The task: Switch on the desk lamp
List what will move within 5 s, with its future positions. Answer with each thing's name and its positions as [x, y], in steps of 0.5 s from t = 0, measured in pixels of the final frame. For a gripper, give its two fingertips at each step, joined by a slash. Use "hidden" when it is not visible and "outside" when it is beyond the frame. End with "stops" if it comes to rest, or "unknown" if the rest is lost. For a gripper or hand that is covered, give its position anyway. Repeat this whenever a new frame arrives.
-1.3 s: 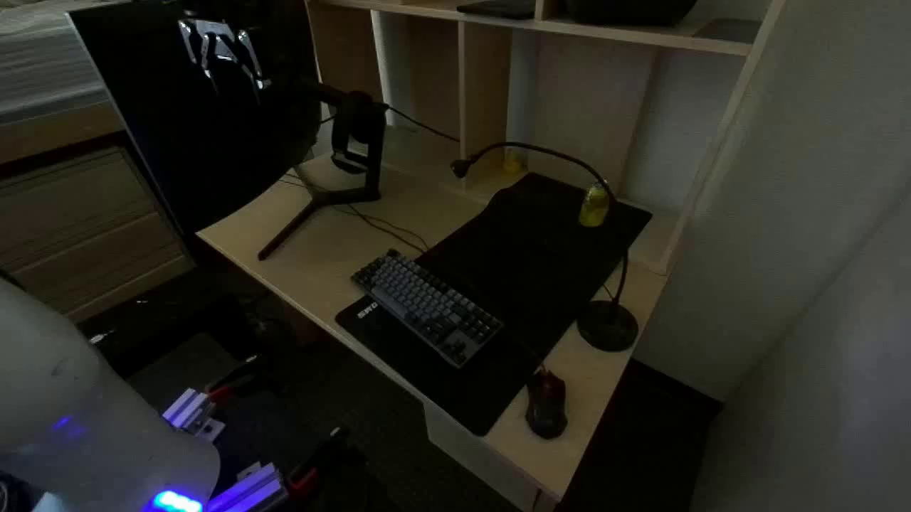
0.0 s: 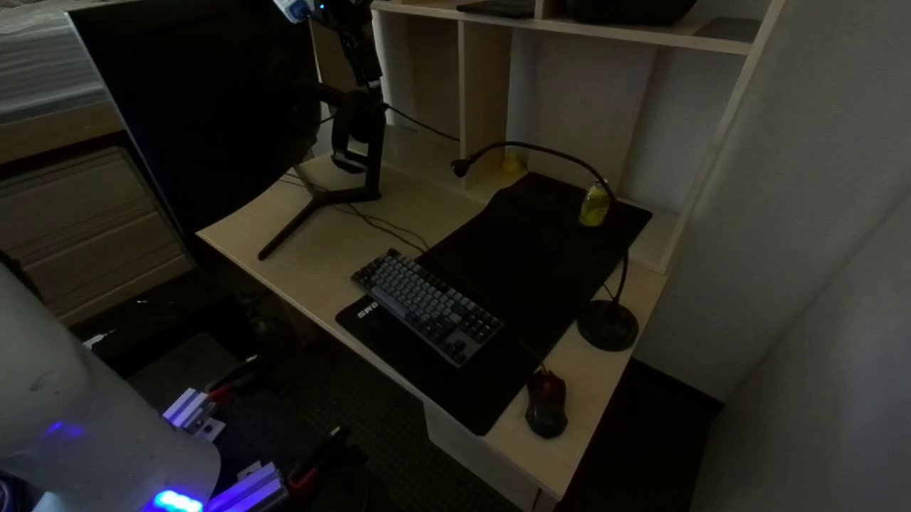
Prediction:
gripper: [380, 99]/[365, 85] [430, 142]/[430, 126] [454, 148]/[460, 132] [481, 174]/[499, 157] [493, 182]/[515, 167] [512, 214]/[542, 202] [514, 219]/[544, 207] [522, 246]/[550, 233] [528, 250]/[557, 236] [528, 256]/[558, 242] [536, 259]/[564, 247]

